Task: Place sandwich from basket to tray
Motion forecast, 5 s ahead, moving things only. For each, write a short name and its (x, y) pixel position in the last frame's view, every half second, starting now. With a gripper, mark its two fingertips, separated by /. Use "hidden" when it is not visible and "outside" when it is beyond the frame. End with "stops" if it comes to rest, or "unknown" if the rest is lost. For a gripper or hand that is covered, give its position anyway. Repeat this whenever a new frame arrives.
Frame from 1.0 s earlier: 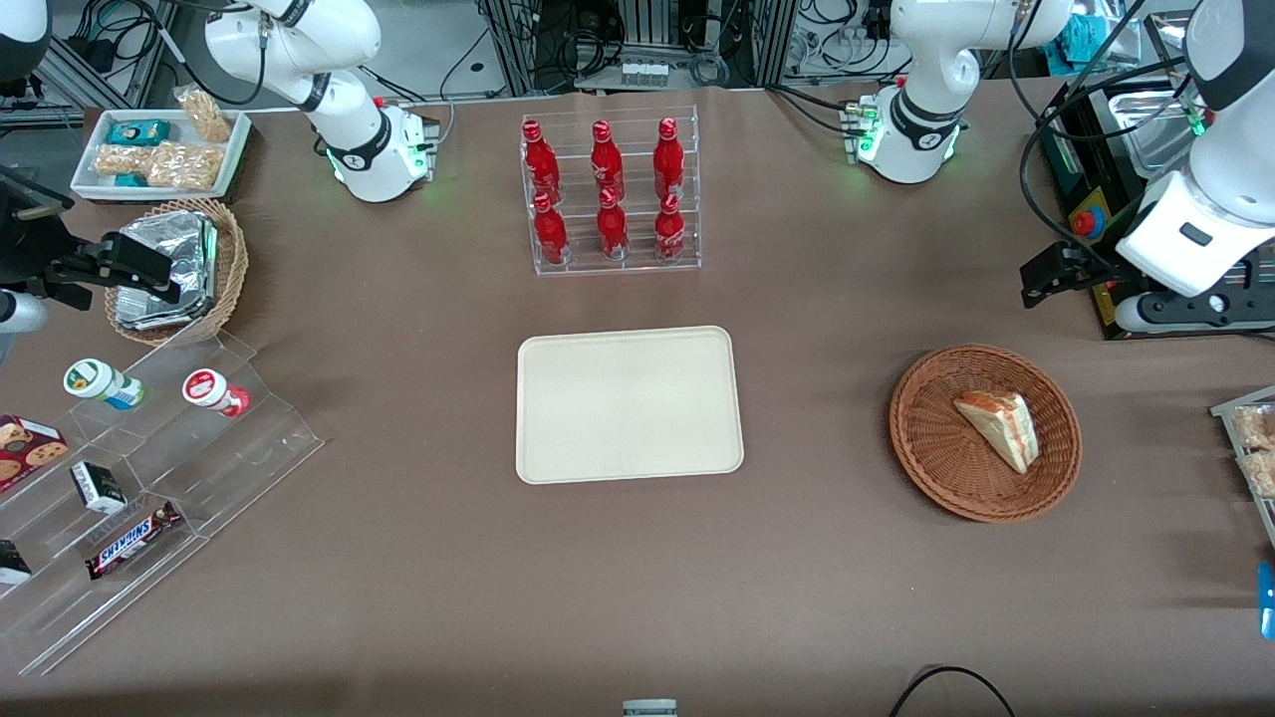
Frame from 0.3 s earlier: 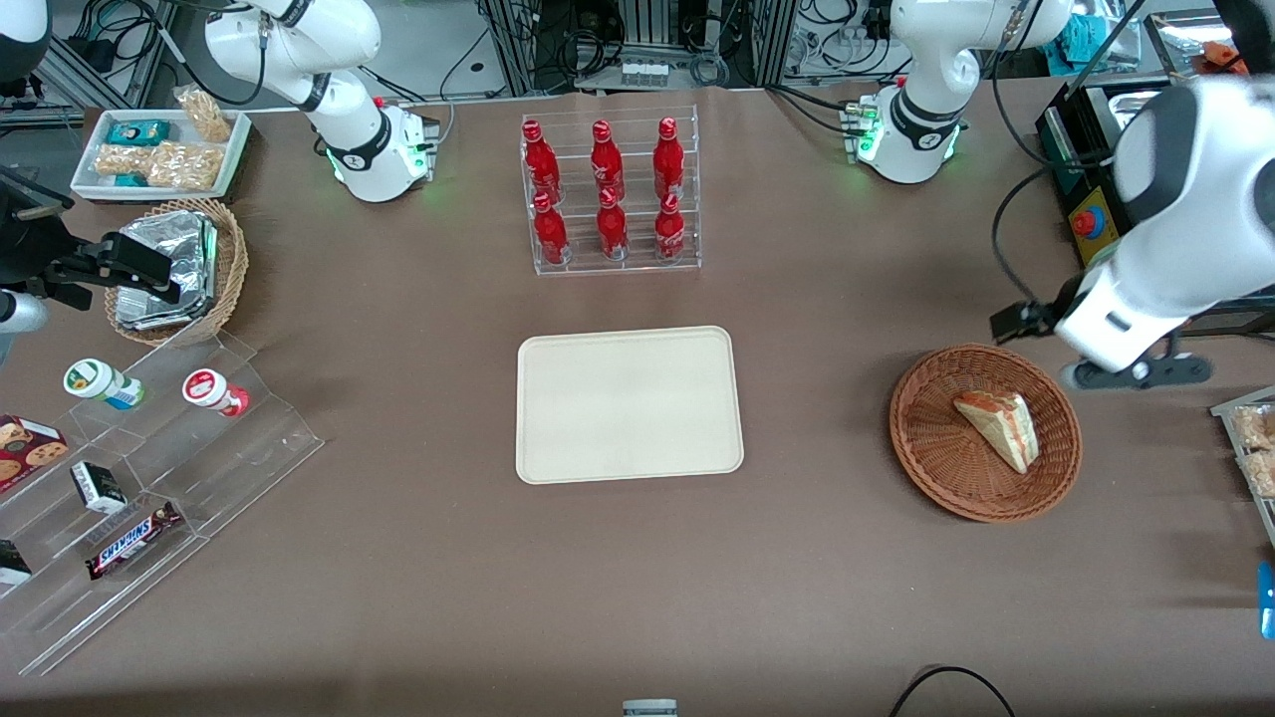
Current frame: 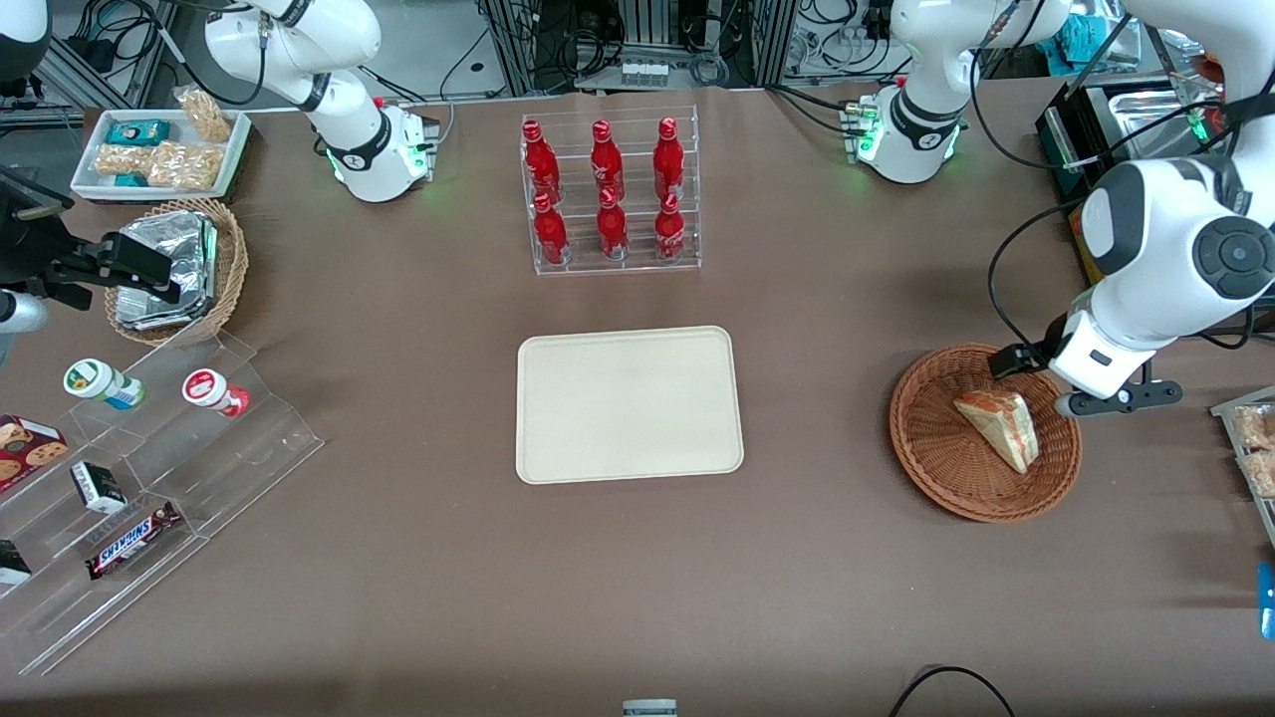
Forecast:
triangular sandwich: (1002, 426) (1002, 426) (998, 426) (934, 419) (870, 412) (747, 410) (651, 406) (624, 400) stops
gripper: (997, 374)/(1059, 365) (1003, 408)/(1048, 380) (984, 434)/(1020, 402) (996, 405)/(1008, 394) (906, 381)/(916, 380) (728, 380)/(737, 380) (638, 383)/(647, 382) (618, 380)/(629, 379) (599, 386)/(648, 382) (696, 377)/(756, 362) (827, 351)/(893, 344)

